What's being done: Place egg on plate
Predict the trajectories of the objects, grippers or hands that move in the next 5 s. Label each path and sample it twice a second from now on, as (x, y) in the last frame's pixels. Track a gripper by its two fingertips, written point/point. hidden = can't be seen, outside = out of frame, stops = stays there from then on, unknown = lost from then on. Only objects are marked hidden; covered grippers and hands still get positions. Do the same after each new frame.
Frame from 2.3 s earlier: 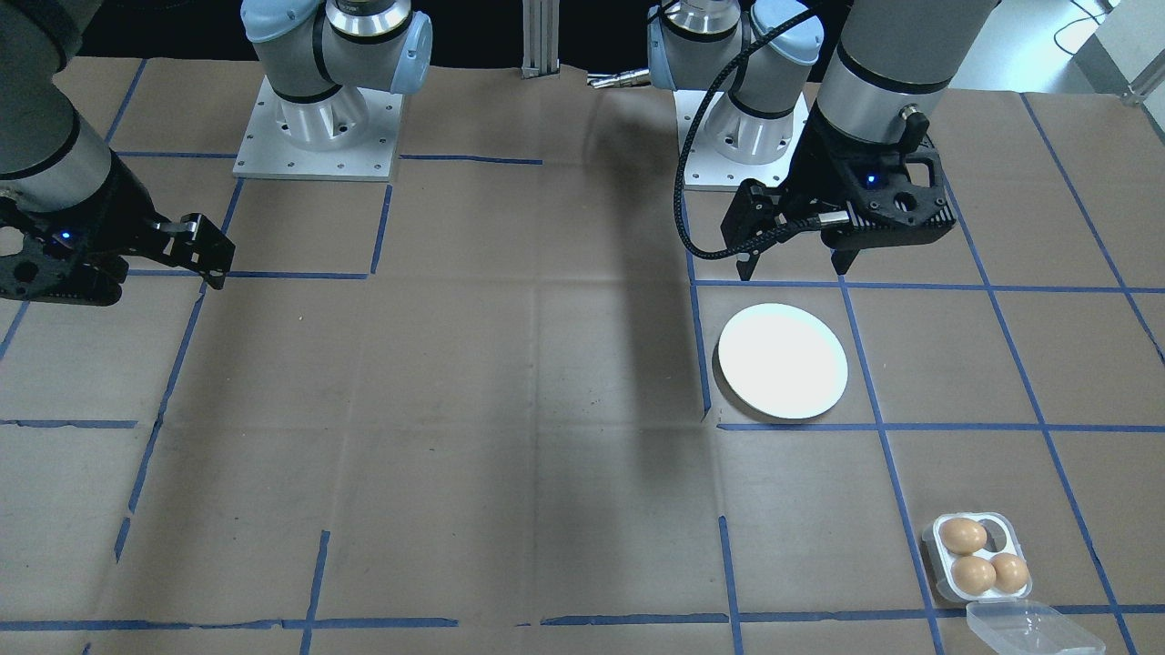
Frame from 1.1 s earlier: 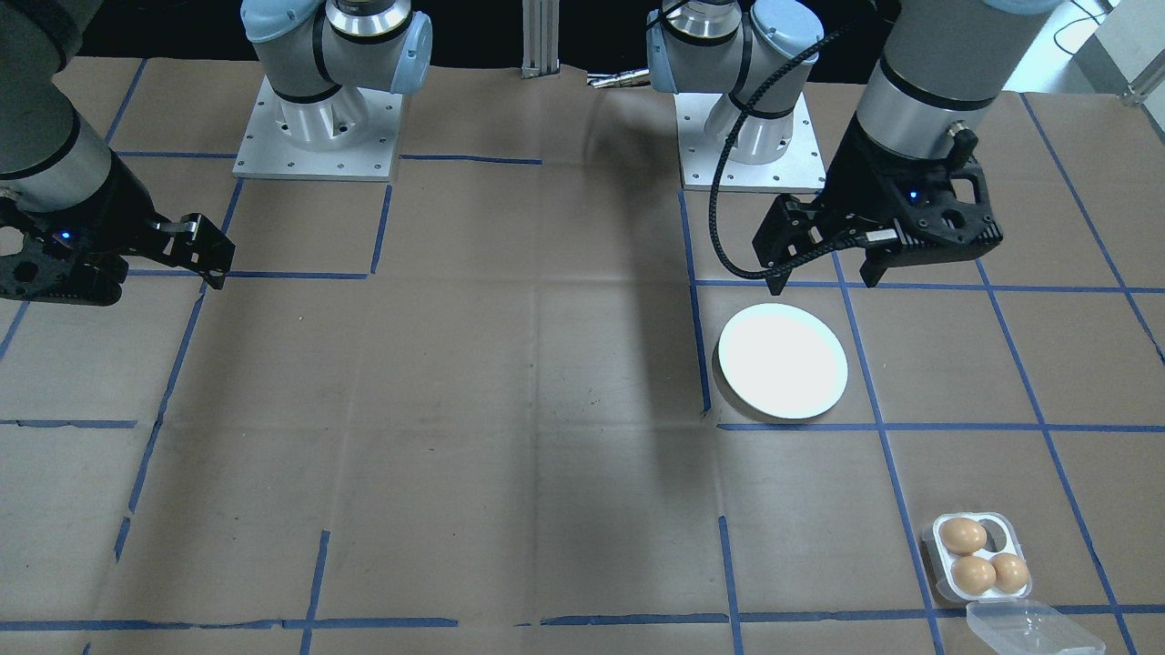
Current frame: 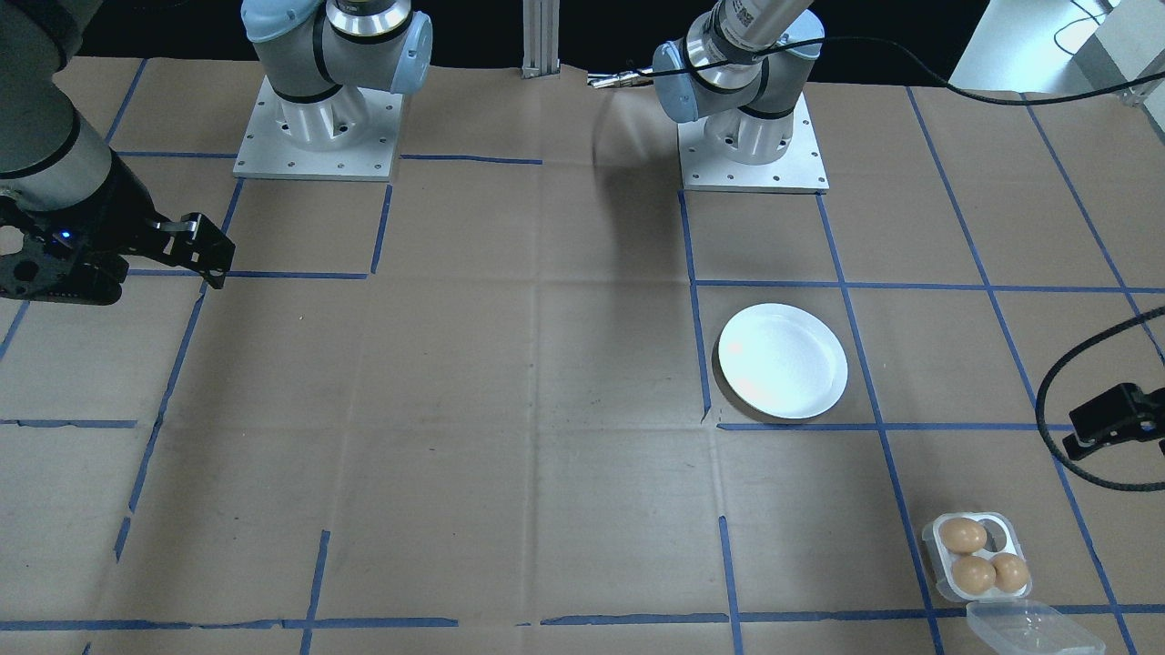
brown egg: (963, 535) (963, 535) (963, 535) (963, 535) (964, 535) (966, 536) (968, 537) (956, 479) (944, 420) (887, 389) (808, 373)
right gripper: (1072, 455)/(1154, 455) (1014, 516)/(1098, 521) (988, 521)/(1062, 527) (962, 527)/(1026, 533) (944, 532)/(998, 537) (946, 533)/(994, 539) (948, 535)/(990, 540) (936, 477)/(978, 482) (924, 417)/(965, 422) (867, 386)/(908, 391) (788, 370)/(828, 375)

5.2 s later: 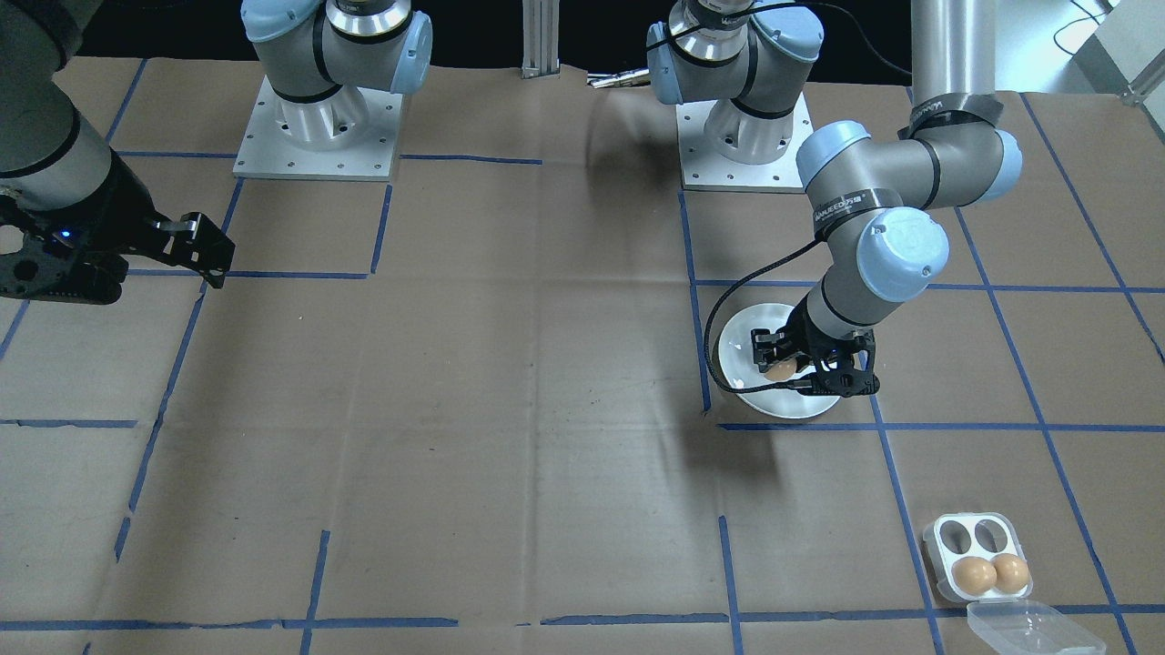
brown egg: (781, 368) (774, 379) (768, 388) stops
right gripper: (761, 364)/(801, 369) (765, 358)/(822, 364) (786, 360)/(858, 368) (851, 387)/(930, 394) (916, 414)/(1003, 420) (999, 456)/(1085, 487) (1028, 489)/(1106, 532) (1009, 514)/(1074, 557) (991, 539)/(1043, 581) (988, 551)/(1031, 589) (992, 556)/(1030, 587)

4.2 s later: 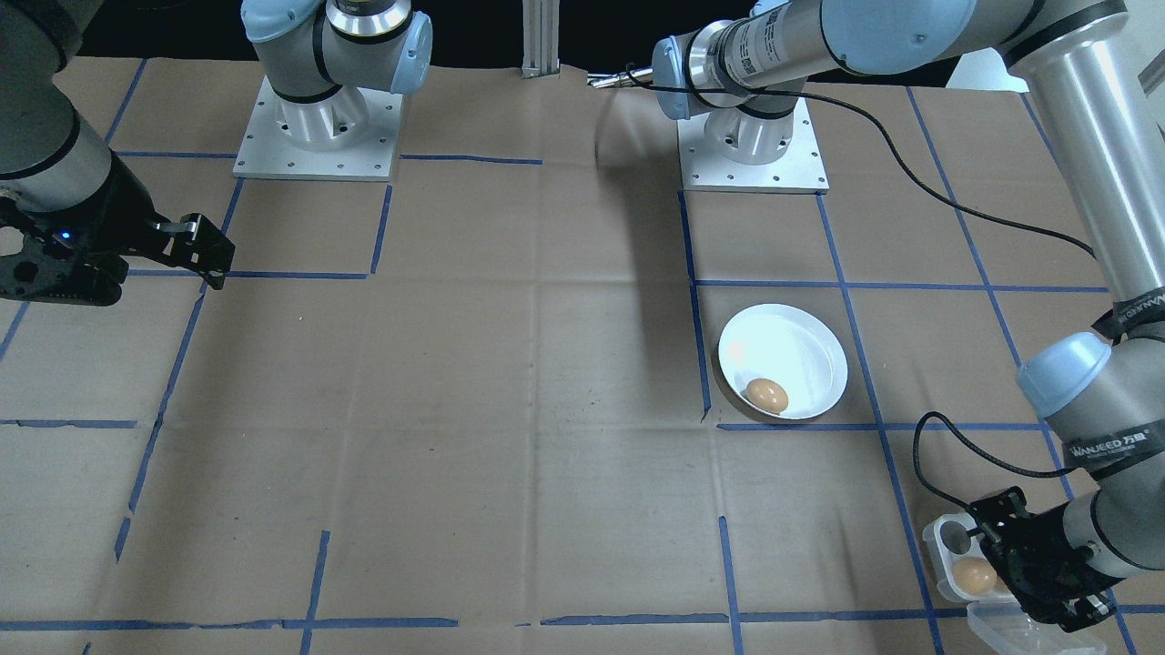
brown egg: hidden hidden hidden hidden hidden (1025, 564) (1028, 525) (963, 430) (897, 335) (859, 326) (833, 360)
right gripper: (985, 548)/(1032, 589) (989, 553)/(1031, 588) (993, 558)/(1029, 587) (997, 560)/(1029, 585) (1000, 560)/(1031, 585) (1012, 553)/(1043, 577) (1015, 515)/(1047, 539) (947, 422)/(982, 442) (880, 329)/(917, 345) (834, 312)/(878, 328) (800, 332)/(852, 349)

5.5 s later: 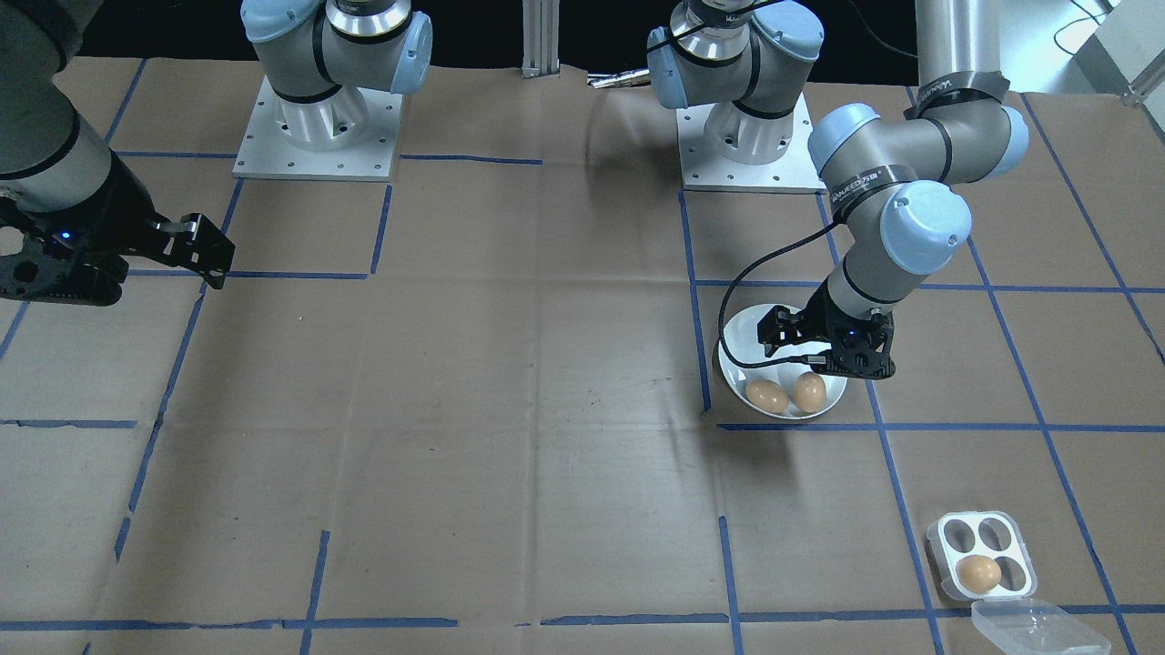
brown egg: (810, 391) (817, 385) (824, 378) stops
brown egg: (979, 573) (979, 573) (979, 573) (979, 573) (979, 573) (982, 574) (984, 576) (989, 574) (1009, 542) (1029, 511) (1021, 471)
right gripper: (768, 351)/(828, 369) (840, 394)/(909, 405) (911, 436)/(989, 440) (976, 482)/(1061, 482) (993, 555)/(1070, 562) (983, 562)/(1050, 568) (973, 567)/(1029, 573) (965, 568)/(1013, 573) (986, 537)/(1034, 542) (1007, 506)/(1056, 510) (999, 466)/(1047, 469)

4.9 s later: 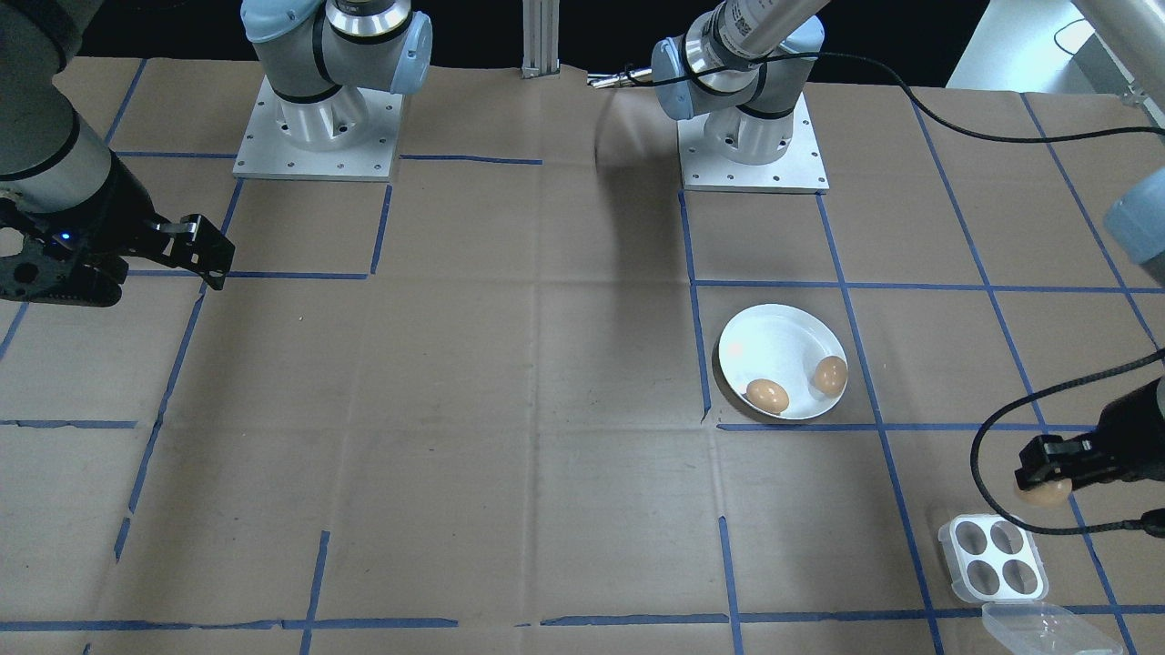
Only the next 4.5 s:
brown egg: (1045, 488) (941, 416) (837, 345) (810, 359) (800, 374) (801, 388) stops
right gripper: (1023, 482)/(1072, 486) (922, 411)/(965, 412) (820, 339)/(858, 339) (792, 353)/(832, 355) (781, 351)/(830, 352) (785, 334)/(848, 333) (781, 311)/(856, 307) (771, 284)/(856, 275) (747, 266)/(838, 259) (725, 260)/(817, 257)

